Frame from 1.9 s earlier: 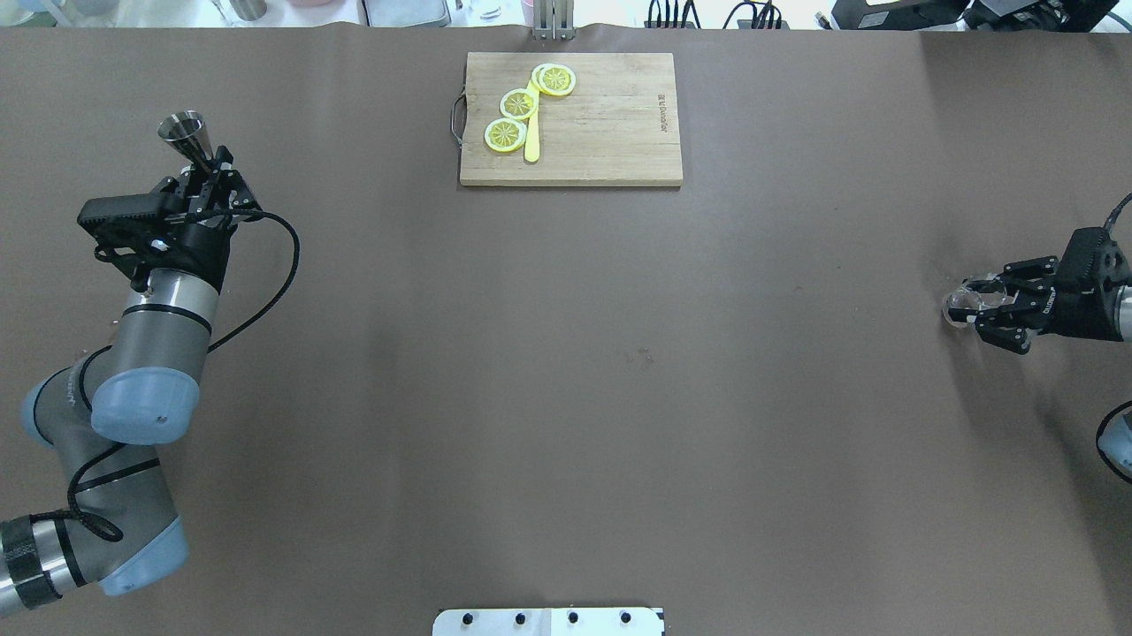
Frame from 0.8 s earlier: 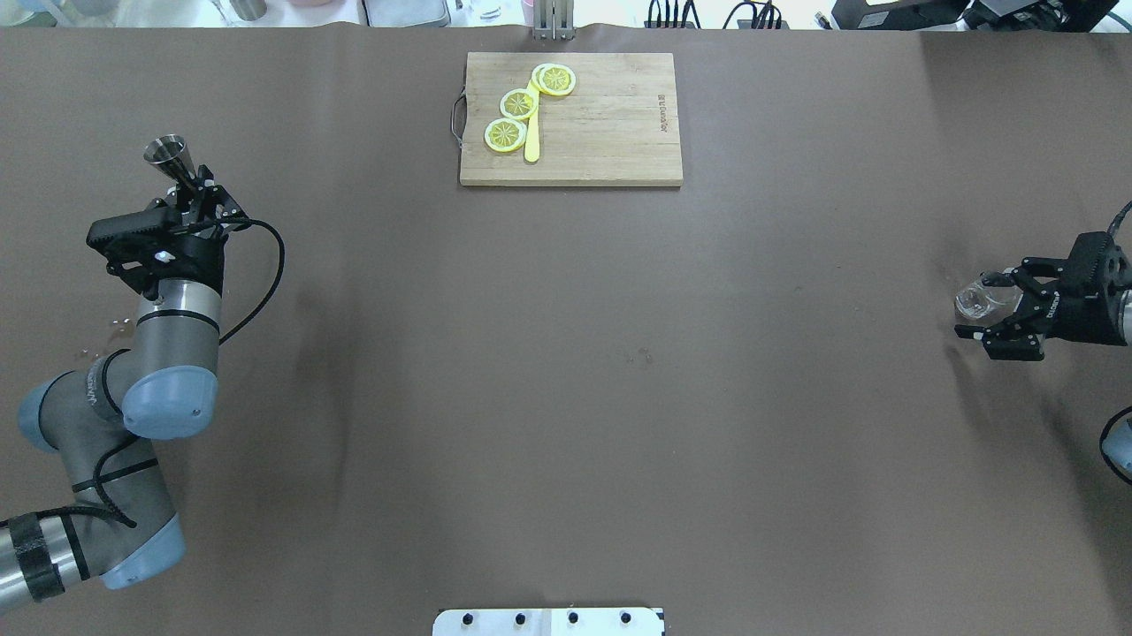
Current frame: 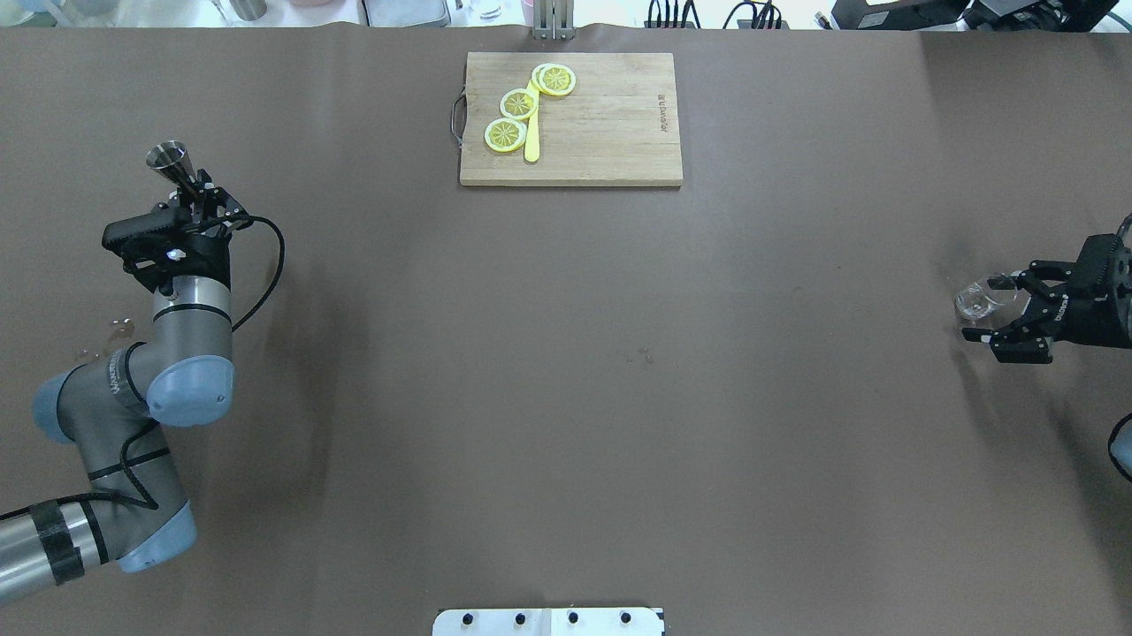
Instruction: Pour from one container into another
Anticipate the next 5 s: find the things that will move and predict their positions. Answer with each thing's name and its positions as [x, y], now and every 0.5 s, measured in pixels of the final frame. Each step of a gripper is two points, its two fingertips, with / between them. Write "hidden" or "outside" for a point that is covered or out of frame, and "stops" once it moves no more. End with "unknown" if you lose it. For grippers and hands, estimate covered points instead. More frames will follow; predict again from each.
robot's left gripper: [189, 177]/[204, 174] [183, 171]/[198, 167] [178, 168]/[192, 163] [179, 170]/[193, 165] [181, 170]/[195, 165] [181, 170]/[195, 165] [172, 175]/[205, 163] [171, 175]/[209, 162] [174, 174]/[213, 161] [171, 174]/[218, 158] [156, 180]/[218, 159]
robot's right gripper: [962, 332]/[986, 284] [1007, 330]/[1031, 283] [1070, 329]/[1097, 292] [1120, 365]/outside outside outside outside outside outside outside outside

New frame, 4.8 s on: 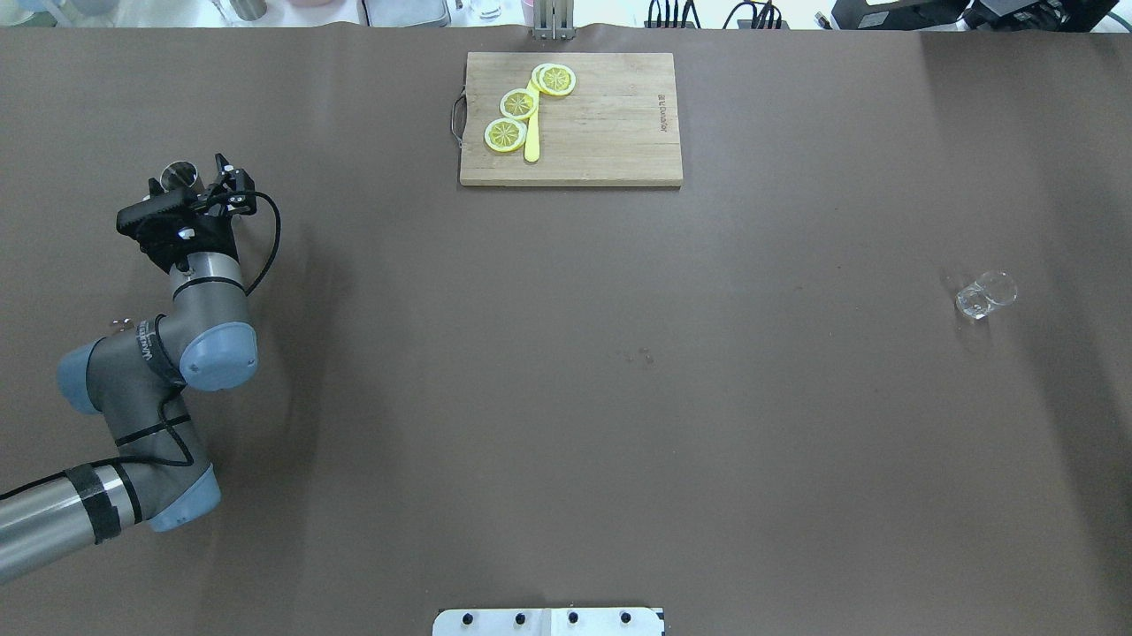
robot's left gripper: [159, 180]/[220, 159] [151, 174]/[215, 153] [128, 169]/[196, 148] [106, 139]/[182, 123] [114, 119]/[196, 113] [140, 116]/[225, 128] [180, 129]/[256, 162] [177, 119]/[244, 167] [130, 110]/[188, 165] [83, 116]/[144, 163] [17, 103]/[89, 140]

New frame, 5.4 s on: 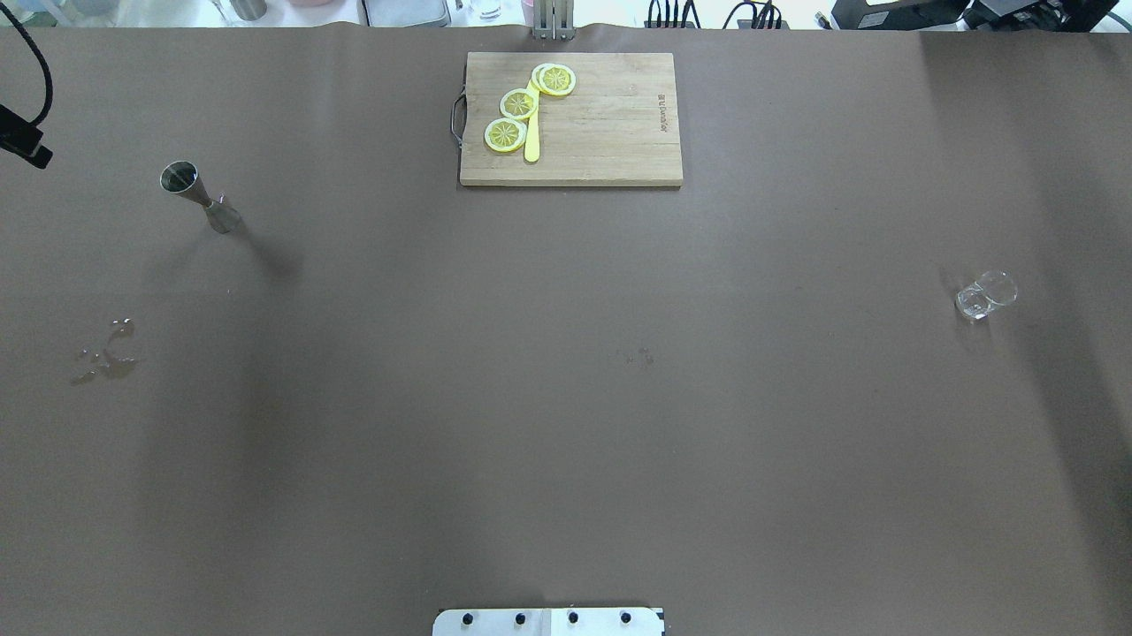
robot's left gripper: outside/[45, 161] outside outside outside outside outside outside outside outside outside outside

